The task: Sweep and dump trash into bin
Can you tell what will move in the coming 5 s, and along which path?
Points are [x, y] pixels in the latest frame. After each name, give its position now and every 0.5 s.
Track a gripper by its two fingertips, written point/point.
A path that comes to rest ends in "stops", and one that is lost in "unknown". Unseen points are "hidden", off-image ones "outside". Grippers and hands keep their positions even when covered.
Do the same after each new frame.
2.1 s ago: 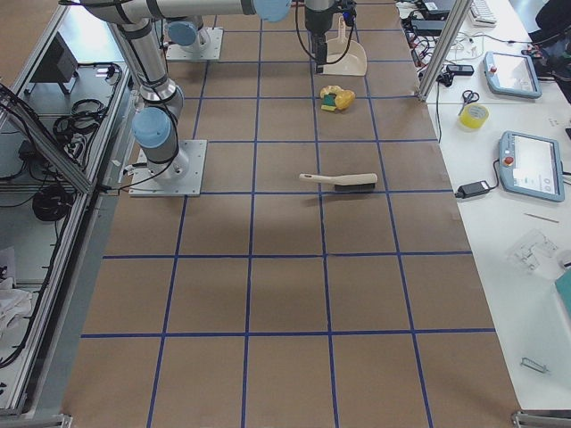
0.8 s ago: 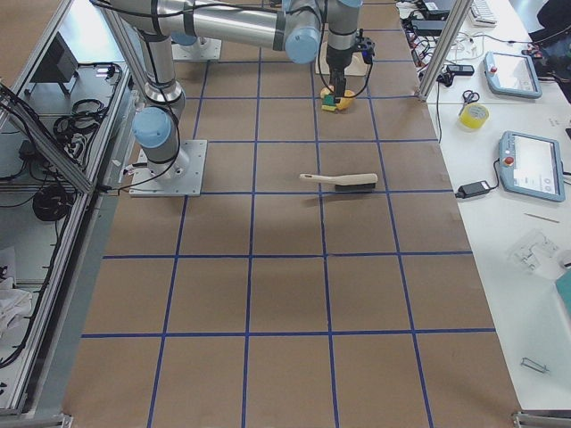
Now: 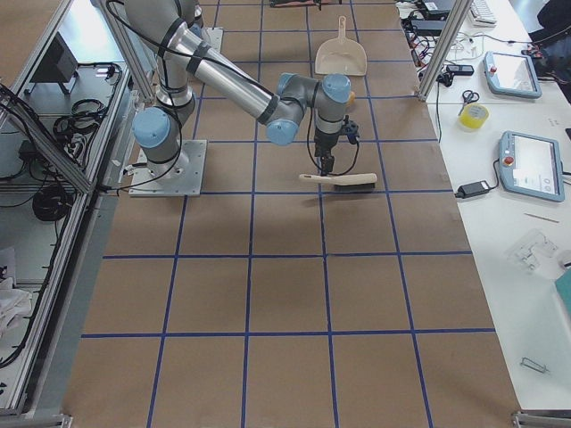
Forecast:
cream hand brush with black bristles: [344, 181] [344, 181] [344, 181] [344, 181] [345, 179] [346, 174] [348, 170] [339, 152] [330, 132] [323, 116] [319, 106]
robot's left gripper: [338, 5]/[320, 11] [353, 14]/[334, 17] [350, 22]/[331, 23] [347, 26]/[329, 26] [350, 26]/[332, 27] [346, 29]/[335, 30] stops
robot's right gripper: [319, 156]/[324, 174] [313, 167]/[318, 185] [310, 174]/[315, 192] [309, 174]/[313, 190] [308, 174]/[312, 190] [311, 180]/[312, 186] [314, 172]/[315, 178] [308, 142]/[308, 147] [298, 117]/[297, 121] [287, 98]/[286, 101] [285, 91]/[283, 94]

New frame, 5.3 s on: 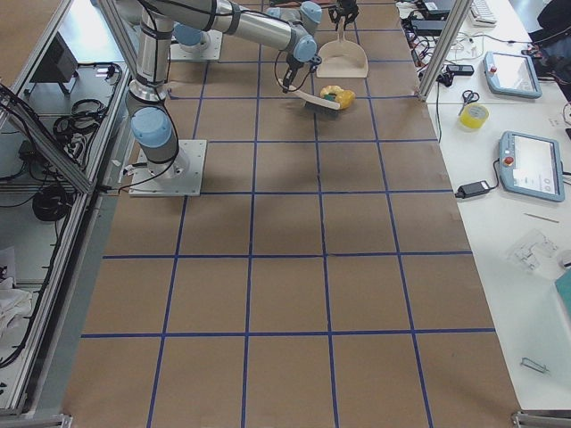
cream hand brush with black bristles: [317, 101] [319, 94] [323, 88] [326, 83] [328, 75] [328, 66] [328, 65] [330, 67] [340, 78] [351, 90] [358, 97]
yellow-green sponge: [329, 98] [329, 92] [329, 85] [331, 78] [333, 70] [334, 61] [335, 59] [335, 59] hidden hidden hidden
orange-yellow potato-shaped lump: [344, 100] [350, 94] [354, 90] [358, 88] stops
small croissant: [331, 91] [330, 86] [332, 80] [334, 74] [336, 66] [338, 58] [338, 57] [338, 57] hidden hidden hidden
robot's right gripper: [286, 90]/[284, 93] [289, 86]/[287, 89] [291, 82]/[290, 85] [292, 79]/[291, 82] [300, 71]/[299, 75] [297, 62]/[297, 66] [296, 59]/[296, 63] [299, 63]/[299, 66] [307, 72]/[308, 75] [322, 93]/[324, 97] [332, 102]/[335, 105]

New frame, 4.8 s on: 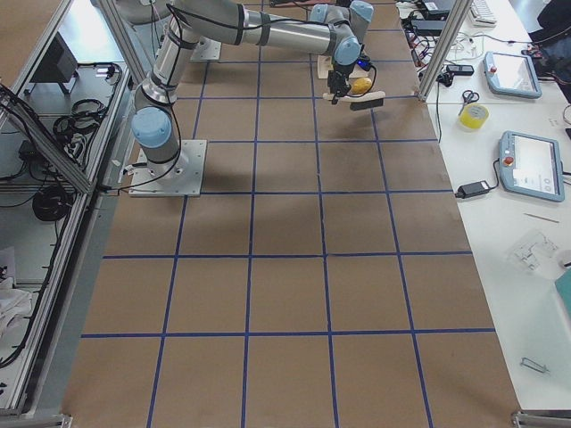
cream hand brush with black bristles: [360, 99] [354, 92] [348, 85] [342, 76] [336, 63] [333, 58] [335, 62] [338, 66] [342, 74] [347, 102] [352, 130]
beige dustpan: [342, 57] [342, 57] [343, 58] [344, 58] [344, 59] [344, 59] [344, 59] [344, 59] [344, 59] [343, 46] [343, 32]
yellow-green sponge: hidden hidden [337, 62] hidden hidden hidden hidden [335, 60] [335, 61] [334, 49] [334, 37]
orange-yellow potato-shaped lump: [361, 86] [359, 81] [356, 76] [352, 69] [347, 59] [343, 54] [342, 53] [341, 53] [343, 53] [342, 41] [341, 27]
small croissant: hidden hidden [340, 57] hidden hidden hidden hidden [337, 55] [337, 56] [338, 45] [338, 33]
robot's left gripper: [342, 32]/[336, 32] [342, 32]/[336, 32] [342, 32]/[336, 33] [342, 33]/[335, 33] [341, 33]/[335, 33] [341, 33]/[335, 33] [342, 33]/[335, 33] [341, 33]/[335, 33] [342, 33]/[335, 33] [342, 32]/[336, 32] [341, 20]/[334, 20]
robot's right gripper: [330, 101]/[333, 104] [332, 100]/[335, 103] [323, 90]/[326, 93] [312, 78]/[315, 81] [304, 66]/[306, 69] [303, 61]/[305, 65] [302, 63]/[304, 66] [308, 67]/[310, 70] [311, 74]/[313, 77] [318, 92]/[319, 95] [321, 124]/[321, 128]

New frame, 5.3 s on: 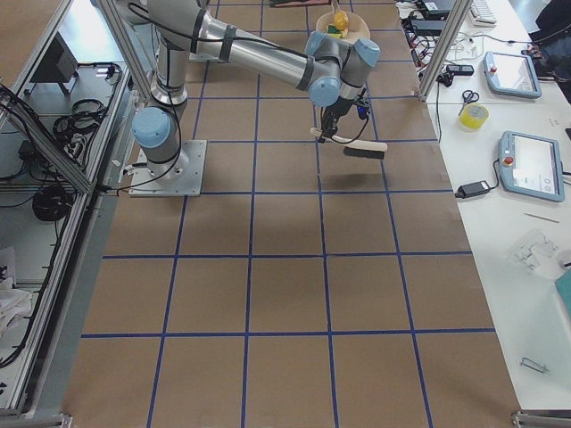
cream hand brush with black bristles: [355, 145] [354, 157] [352, 169] [351, 175] [350, 177] [349, 178] [346, 178] [342, 178] stops
robot's left gripper: [337, 8]/[330, 8] outside outside outside outside outside outside stops
robot's right gripper: [320, 137]/[321, 141] [317, 160]/[318, 166] [317, 170]/[318, 175] [316, 172]/[316, 178] [314, 174]/[315, 179] [314, 175]/[315, 180] [313, 171]/[315, 185] [316, 167]/[319, 184] [318, 146]/[321, 165] [313, 106]/[316, 124] [316, 63]/[316, 79]

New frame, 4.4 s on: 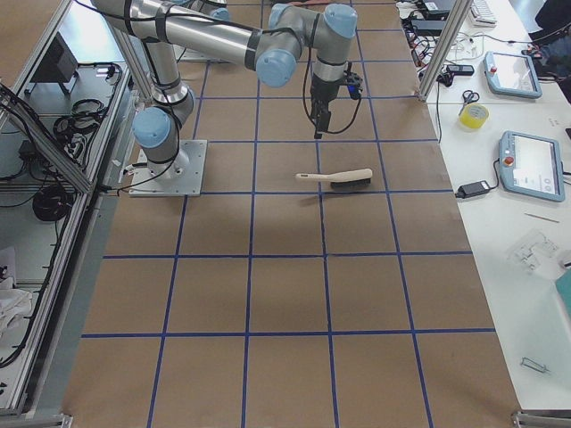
beige dustpan: hidden hidden hidden hidden [348, 23] [348, 29] [347, 40] [346, 50] stops
robot's left gripper: outside outside outside outside outside [353, 13]/[346, 13] [350, 25]/[344, 24] [348, 28]/[342, 27] [348, 29]/[340, 29] [343, 9]/[333, 9] outside
robot's right gripper: [313, 113]/[316, 131] [315, 67]/[316, 83] [320, 53]/[321, 69] [322, 54]/[323, 70] [321, 51]/[323, 68] stops

